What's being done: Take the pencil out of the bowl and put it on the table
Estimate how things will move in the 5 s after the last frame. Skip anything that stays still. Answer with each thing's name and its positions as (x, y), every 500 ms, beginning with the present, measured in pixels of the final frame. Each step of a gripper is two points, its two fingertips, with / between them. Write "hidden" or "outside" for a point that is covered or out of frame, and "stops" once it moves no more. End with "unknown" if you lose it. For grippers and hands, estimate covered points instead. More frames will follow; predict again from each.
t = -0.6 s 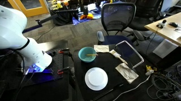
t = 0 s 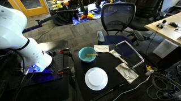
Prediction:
yellow pencil: (92, 55) (92, 55) (92, 55) (92, 55) (92, 55) (92, 55) (92, 55) (92, 55) (93, 53) (95, 50) (96, 47)
gripper: (87, 15)/(83, 12) (88, 26)/(87, 21) (91, 38)/(92, 31) (89, 47)/(91, 40) (85, 52)/(89, 45) (87, 54)/(90, 48) (86, 57)/(90, 51) (89, 58)/(92, 52) (91, 57)/(92, 55) (93, 56)/(93, 55) (96, 49)/(96, 49)

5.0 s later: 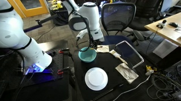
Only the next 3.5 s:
yellow pencil: (96, 47) (103, 49) (110, 51) (112, 57) (113, 62) (112, 66) (109, 69) (106, 70)
gripper: (96, 49)/(96, 49) (104, 49)/(104, 48) (110, 53)/(111, 52) (112, 59)/(113, 58) (113, 65)/(114, 64) (113, 67)/(113, 66) (111, 68)/(115, 64) (109, 65)/(116, 60)

